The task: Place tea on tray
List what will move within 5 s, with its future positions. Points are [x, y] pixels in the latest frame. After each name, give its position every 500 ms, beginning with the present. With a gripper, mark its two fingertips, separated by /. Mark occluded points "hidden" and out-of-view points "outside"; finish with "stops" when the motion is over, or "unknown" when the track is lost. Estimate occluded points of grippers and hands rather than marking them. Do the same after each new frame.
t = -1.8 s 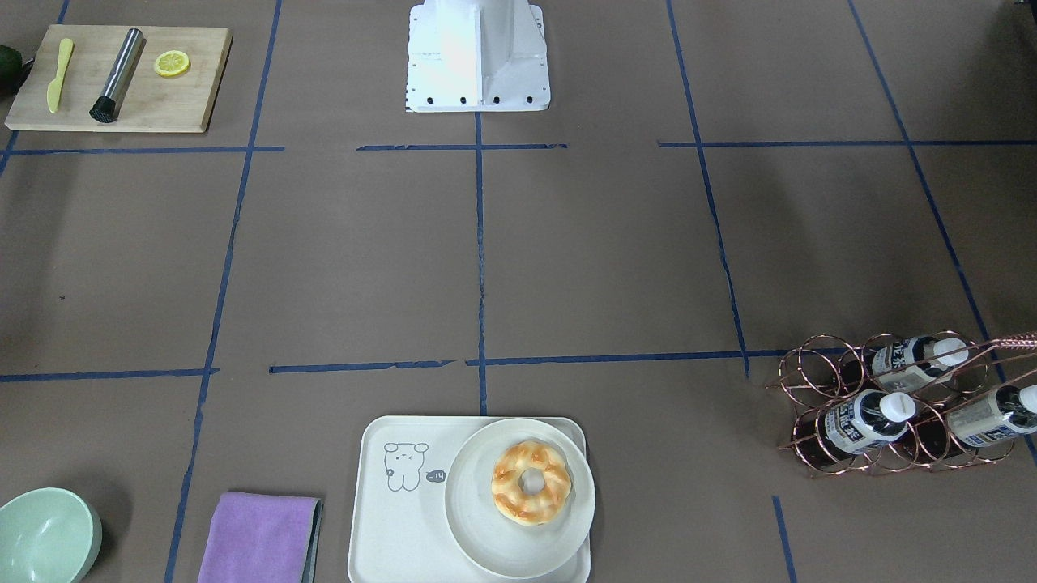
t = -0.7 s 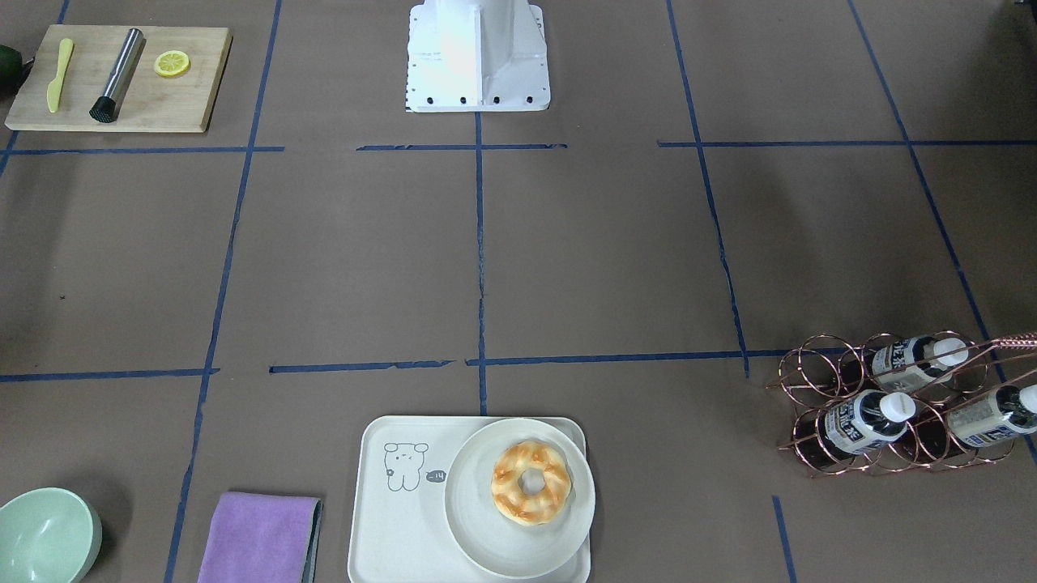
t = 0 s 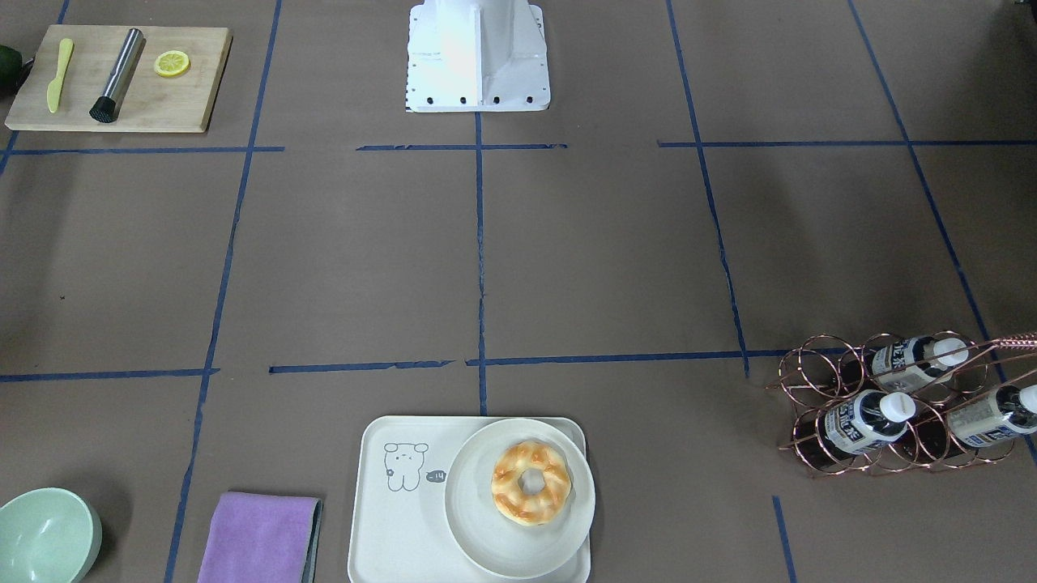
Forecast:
robot's left gripper: outside outside outside outside/[1019, 267] outside/[961, 289] outside/[966, 335] [981, 345]/[914, 347] [964, 347]/[897, 350] [966, 347]/[898, 348] stops

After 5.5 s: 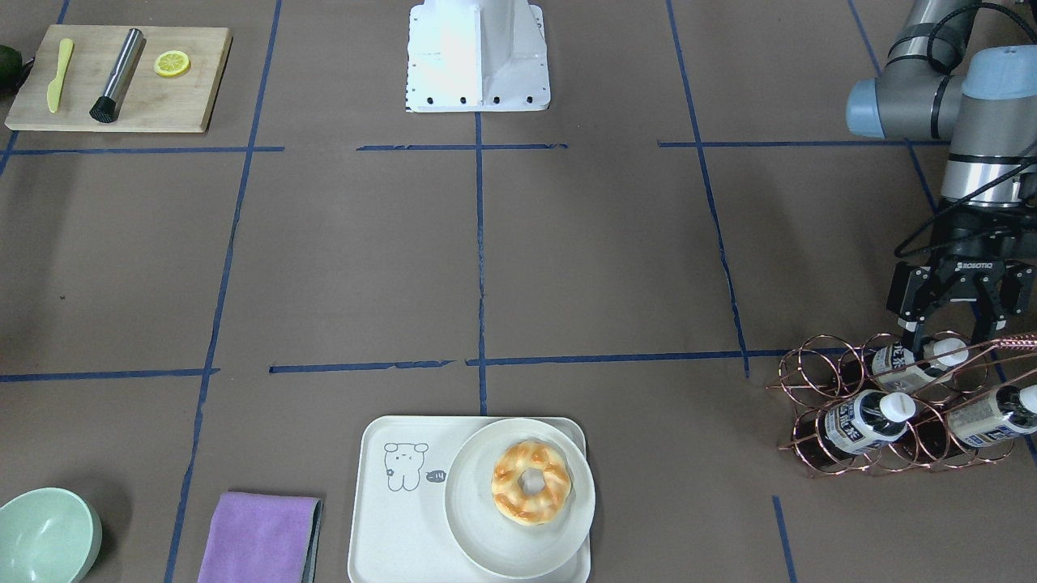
dark tea bottle with white cap: [903, 364] [903, 364] [903, 364] [903, 364] [903, 364] [908, 363] [913, 362] [920, 358] [929, 351] [942, 342] [949, 322]
robot's left gripper: [973, 349]/[910, 350] [972, 353]/[923, 354] [975, 357]/[928, 359] [976, 361]/[930, 363] [965, 364]/[940, 365] [977, 367]/[952, 368] [984, 366]/[958, 367] [992, 360]/[967, 361] [1011, 353]/[985, 352] outside/[1015, 342] outside

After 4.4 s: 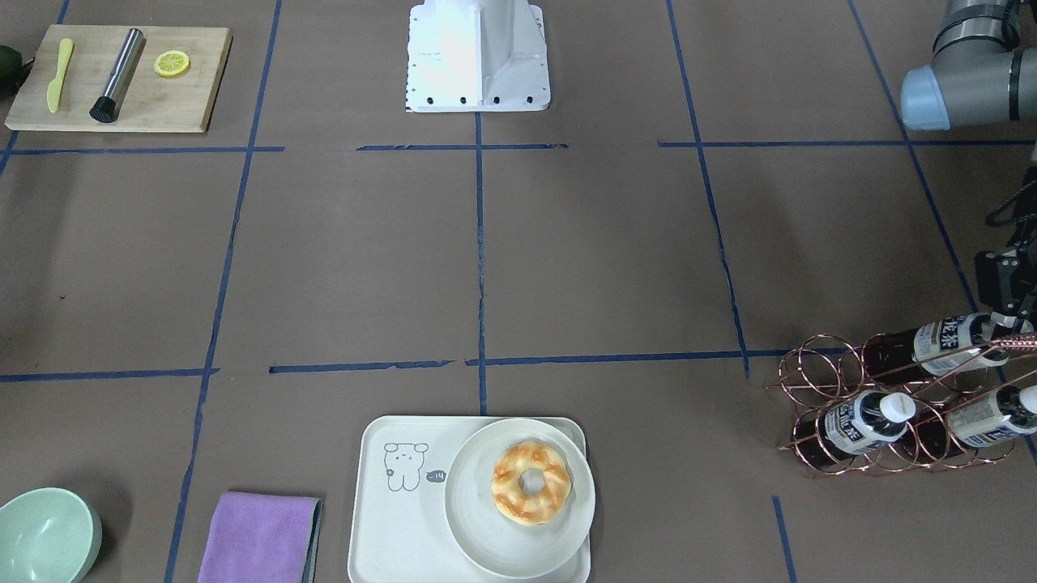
dark tea bottle with white cap: [938, 347] [955, 328] [889, 300] [809, 271] [702, 261] [578, 265] [494, 268] [490, 269] [485, 270] stops
robot's left gripper: [1035, 346]/[1011, 345] outside/[1035, 325] outside/[1032, 277] [915, 252]/[887, 245] [718, 226]/[690, 224] [562, 239]/[535, 240] [506, 244]/[481, 245] [504, 246]/[480, 248] [507, 245]/[477, 248] [532, 209]/[460, 209] [617, 209]/[548, 205]

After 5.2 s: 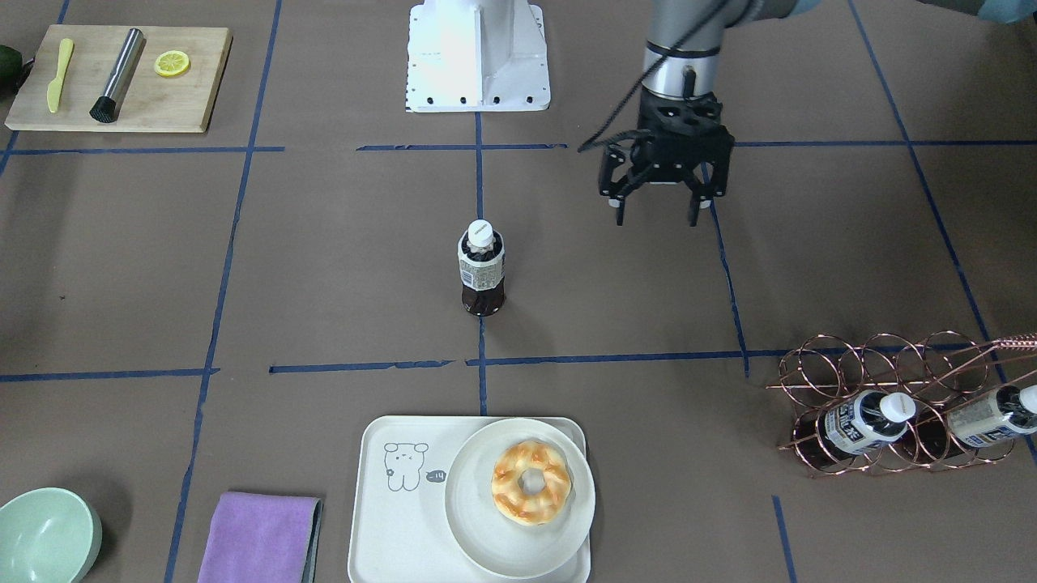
robot's left gripper: [687, 223]/[620, 222] [899, 217]/[828, 215] outside outside stops
robot's right gripper: outside outside outside [11, 240]/outside [223, 197]/[151, 212] [392, 174]/[317, 185] [491, 197]/[416, 205] [518, 219]/[444, 225] [521, 237]/[455, 243] [513, 241]/[458, 246] [510, 242]/[461, 246]

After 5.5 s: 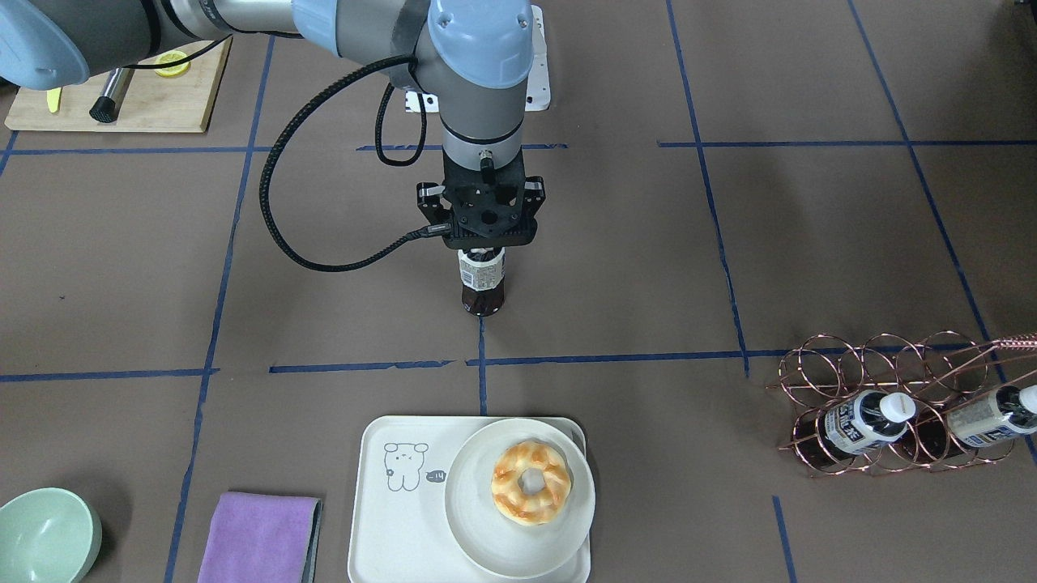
dark tea bottle with white cap: [481, 270] [467, 293] [453, 317] [416, 396] [391, 449] stops
robot's right gripper: [505, 242]/[465, 245] [501, 241]/[477, 244] [466, 286]/[439, 288] [403, 411]/[372, 412] [381, 444]/[350, 444] [389, 440]/[360, 440] [400, 435]/[370, 436] [427, 434]/[346, 438] [310, 427]/[214, 437] [20, 345]/outside outside

